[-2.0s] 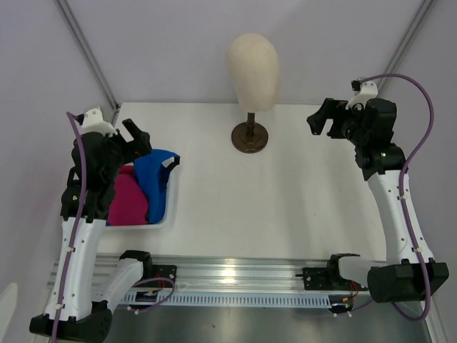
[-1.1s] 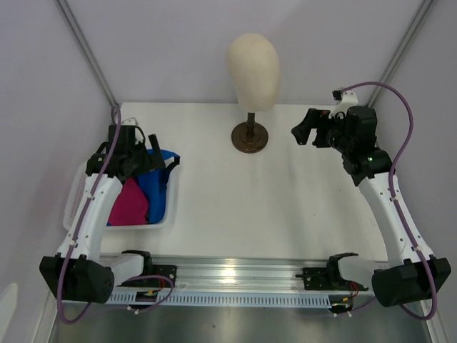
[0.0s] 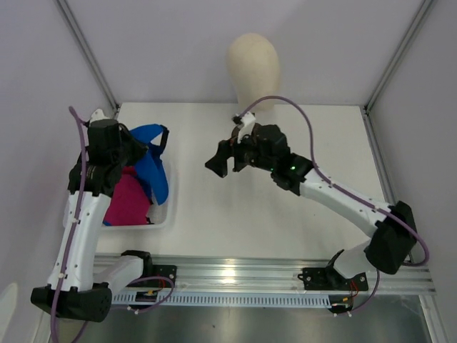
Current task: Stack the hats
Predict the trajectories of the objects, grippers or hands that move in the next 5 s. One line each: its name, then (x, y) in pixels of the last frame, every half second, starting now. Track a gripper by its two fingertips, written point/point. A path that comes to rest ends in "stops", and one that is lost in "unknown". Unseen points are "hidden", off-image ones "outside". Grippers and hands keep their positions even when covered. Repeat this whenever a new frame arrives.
blue baseball cap: (149, 160) (147, 159) (129, 172) (139, 184) stops
mannequin head on wooden stand: (252, 90) (252, 90) (252, 90) (252, 90) (252, 90) (252, 90) (252, 90) (252, 90) (248, 93) (245, 104) (243, 117)
robot's left gripper: (146, 145)/(146, 145) (135, 148)/(135, 148) (126, 158)/(126, 158) (122, 157)/(149, 145) (177, 93)/(190, 86) (212, 107)/(218, 100) (231, 124)/(234, 120) (245, 115)/(247, 111) (246, 122)/(247, 121) (244, 138)/(245, 137) (243, 154)/(244, 154)
robot's right gripper: (206, 164)/(224, 152) (186, 172)/(202, 155) (250, 140)/(274, 135) (284, 146)/(308, 147) (315, 82)/(335, 90) (293, 101)/(304, 111) (268, 113)/(274, 121) (256, 111)/(261, 116) (248, 128)/(251, 130) (245, 137)/(248, 139) (243, 152)/(246, 154)

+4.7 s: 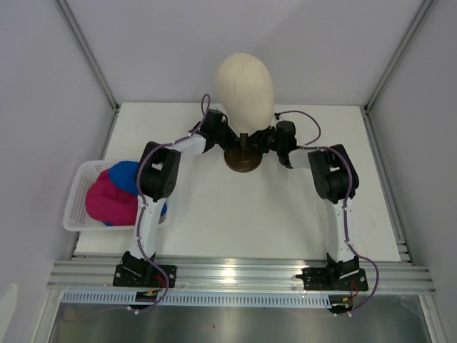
mannequin head on wooden stand: (244, 109) (243, 122) (241, 134) stops
robot's left gripper: (243, 144)/(244, 143) (245, 161)/(246, 160) (222, 159)/(227, 154) (148, 137)/(168, 122) (100, 188)/(120, 166) (99, 190)/(119, 169) (122, 180)/(142, 166) (138, 171)/(139, 170) (127, 156)/(127, 156) (120, 161)/(120, 161) (123, 161)/(123, 161)
robot's right gripper: (243, 141)/(246, 143) (244, 158)/(247, 160) (263, 153)/(270, 158) (299, 141)/(320, 145) (242, 176)/(261, 159) (177, 198)/(193, 176) (173, 194)/(191, 175) (183, 181)/(203, 164) (172, 193)/(188, 173) (158, 206)/(172, 182) (158, 219)/(170, 192)

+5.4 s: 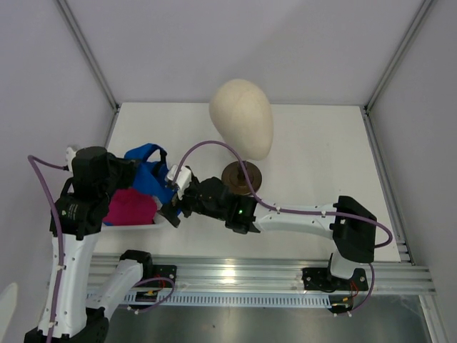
blue baseball cap: (151, 174) (150, 170) (149, 164) (161, 141) (176, 85) (204, 78) (234, 78) (225, 94) (241, 110) (246, 118) (247, 119)
robot's left gripper: (138, 160)/(138, 160) (143, 154)/(143, 154) (146, 154)/(146, 154) (112, 155)/(125, 131) (61, 145)/(89, 126) (106, 124)/(135, 112) (126, 113)/(154, 107) (137, 110)/(165, 106) stops
robot's right gripper: (157, 211)/(172, 186) (161, 203)/(178, 181) (172, 188)/(173, 188) (180, 162)/(180, 162) (189, 122)/(189, 122) (218, 110)/(218, 110) (243, 107)/(243, 107) (241, 118)/(241, 118) (259, 135)/(259, 135) (270, 136)/(271, 146) (276, 144)/(280, 153)

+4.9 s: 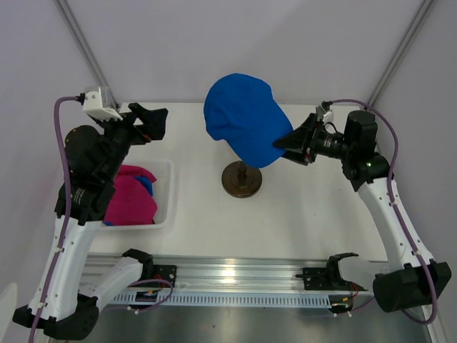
blue baseball cap: (247, 119) (248, 120) (248, 121) (248, 121) (248, 121) (251, 120) (253, 117) (256, 113) (258, 111) (251, 105) (255, 105)
mannequin head on wooden stand: (241, 134) (241, 134) (241, 134) (241, 134) (242, 133) (243, 132) (244, 131) (246, 129) (247, 127) (244, 124) (243, 122)
robot's left gripper: (138, 112)/(165, 109) (139, 114)/(167, 112) (137, 116)/(164, 114) (139, 118)/(167, 118) (142, 118)/(169, 118) (145, 117)/(171, 117) (147, 118)/(174, 118) (148, 122)/(174, 122) (148, 123)/(174, 123) stops
robot's right gripper: (274, 143)/(277, 152) (274, 150)/(278, 154) (274, 160)/(281, 164) (248, 175)/(258, 179) (252, 161)/(259, 165) (257, 156)/(257, 156) (260, 134)/(260, 134) (261, 136)/(261, 136) (270, 139)/(270, 139) (264, 133)/(264, 133) (270, 132)/(270, 132)

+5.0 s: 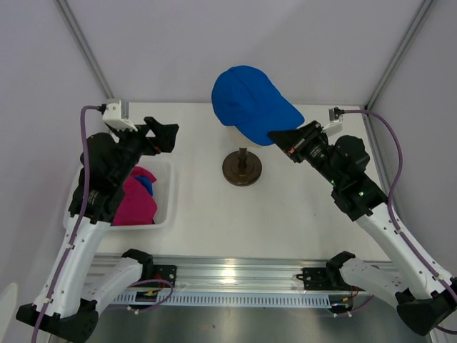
blue baseball cap: (255, 105) (253, 104) (250, 104) (248, 104) (248, 104) (248, 104) (248, 103) (248, 102) (246, 106) stops
pink baseball cap: (121, 196) (121, 196) (121, 196) (121, 196) (121, 196) (121, 197) (123, 196) (127, 178) (158, 141) (183, 146) (183, 162)
robot's left gripper: (151, 125)/(177, 125) (151, 126)/(177, 125) (152, 127)/(178, 127) (151, 128)/(177, 127) (116, 162)/(141, 146) (107, 204)/(128, 184) (129, 209)/(138, 202) (120, 169)/(120, 169) (151, 130)/(151, 130) (167, 133)/(167, 133) (178, 140)/(178, 140)
robot's right gripper: (270, 132)/(270, 132) (266, 135)/(266, 135) (265, 129)/(265, 129) (269, 129)/(274, 138) (278, 167)/(294, 168) (253, 199)/(271, 193) (241, 184)/(258, 177) (235, 181)/(251, 171) (232, 154)/(248, 143) (229, 117)/(248, 110) (225, 142)/(239, 139)

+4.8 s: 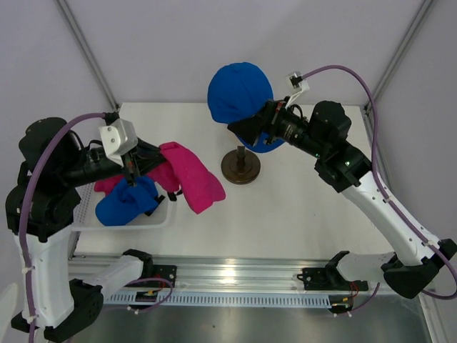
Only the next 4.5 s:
pink baseball cap: (184, 175) (182, 147) (156, 149) (169, 178) (170, 190) (171, 187) (171, 184) (168, 178) (164, 174) (169, 178)
robot's left gripper: (175, 152)/(175, 152) (172, 127)/(172, 127) (142, 134)/(142, 134) (159, 163)/(159, 163) (167, 176)/(167, 176) (159, 176)/(160, 178) (149, 180)/(149, 180) (144, 179)/(144, 179) (147, 162)/(147, 162) (159, 165)/(159, 165)
robot's right gripper: (228, 125)/(245, 120) (223, 160)/(237, 149) (207, 151)/(221, 146) (205, 152)/(221, 145) (208, 160)/(225, 152) (200, 183)/(216, 173) (188, 186)/(206, 178) (192, 199)/(212, 195) (188, 210)/(207, 207) (187, 198)/(201, 201)

